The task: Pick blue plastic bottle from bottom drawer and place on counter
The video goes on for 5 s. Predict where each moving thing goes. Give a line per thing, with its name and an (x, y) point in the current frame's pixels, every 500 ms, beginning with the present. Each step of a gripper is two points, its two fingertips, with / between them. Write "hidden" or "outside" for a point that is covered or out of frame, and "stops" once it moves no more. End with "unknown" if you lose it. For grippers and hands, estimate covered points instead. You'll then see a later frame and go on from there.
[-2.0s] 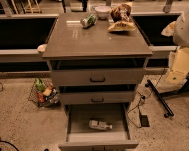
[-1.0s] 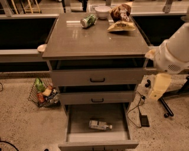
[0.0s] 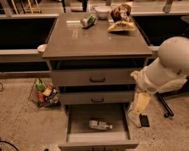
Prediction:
robot gripper: (136, 113)/(131, 75) (126, 121)/(123, 86) (120, 124)/(118, 92) (116, 126)/(114, 96) (112, 128)/(110, 100) (111, 129)/(108, 103) (110, 130)/(106, 105) (105, 131)/(102, 108) (102, 132)/(100, 111) (100, 135)/(99, 113) (99, 136)/(99, 114)

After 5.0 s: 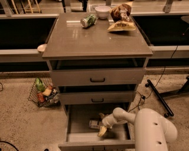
clear plastic bottle with white label: (100, 125) (100, 125) (100, 126) (101, 126) (102, 124) (102, 122) (103, 119) (103, 115) (103, 112) (103, 109) (104, 102)
robot gripper: (99, 136)/(99, 114) (98, 134)/(98, 117) (98, 132)/(98, 119) (98, 131)/(98, 120) (100, 129)/(100, 119) (100, 128)/(100, 117) (101, 124)/(100, 114) (102, 122)/(99, 110) (102, 119)/(99, 107) (103, 116)/(100, 103) (104, 109)/(99, 96)

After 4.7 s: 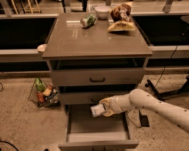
clear plastic bottle with white label: (104, 109) (104, 99) (103, 94) (104, 88) (108, 70) (109, 56) (111, 47) (113, 39) (115, 37) (117, 36) (119, 35)
robot gripper: (104, 115)/(100, 102) (104, 105)/(99, 93) (104, 101)/(98, 88) (105, 95)/(98, 82) (107, 78)/(101, 64) (109, 64)/(102, 51) (109, 56)/(104, 41) (110, 48)/(106, 32) (111, 47)/(107, 30) (112, 45)/(110, 28) (112, 43)/(112, 26)

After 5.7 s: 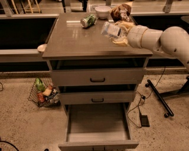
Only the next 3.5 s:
robot gripper: (113, 41)/(115, 24) (113, 39)/(116, 24) (114, 39)/(116, 26) (114, 41)/(116, 29) (114, 41)/(117, 29) (115, 40)/(119, 28) (114, 40)/(118, 27) (116, 42)/(126, 18)

